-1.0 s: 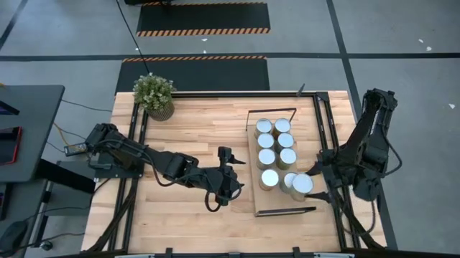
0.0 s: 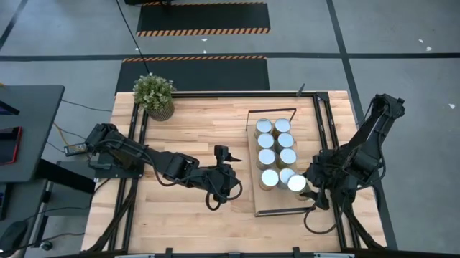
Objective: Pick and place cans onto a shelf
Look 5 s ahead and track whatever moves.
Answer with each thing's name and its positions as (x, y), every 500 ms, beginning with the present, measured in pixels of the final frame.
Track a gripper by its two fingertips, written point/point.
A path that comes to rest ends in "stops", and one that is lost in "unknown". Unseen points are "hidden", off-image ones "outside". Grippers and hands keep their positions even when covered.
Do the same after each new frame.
can with silver lid and yellowish label: (298, 187) (293, 191) (291, 194) (301, 189) (303, 192) (298, 195) (295, 195) stops
robot's left gripper: (241, 160)/(241, 181) (240, 162)/(240, 182) (239, 162)/(238, 182) (239, 161)/(239, 181) (239, 161)/(239, 181) (239, 161)/(239, 181) (239, 162)/(239, 182) (242, 171)/(239, 191) (221, 162)/(221, 179) (202, 147)/(203, 157) (186, 151)/(186, 151)
robot's right gripper: (301, 196)/(300, 179) (295, 199)/(295, 182) (293, 204)/(291, 187) (304, 196)/(300, 179) (307, 199)/(303, 183) (302, 203)/(298, 187) (298, 201)/(294, 184) (300, 197)/(295, 178) (301, 175)/(297, 158) (298, 155)/(297, 139) (302, 146)/(301, 133)

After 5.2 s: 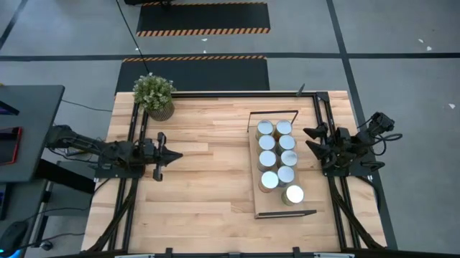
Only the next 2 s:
robot's left gripper: (183, 154)/(183, 155) (177, 161)/(177, 161) stops

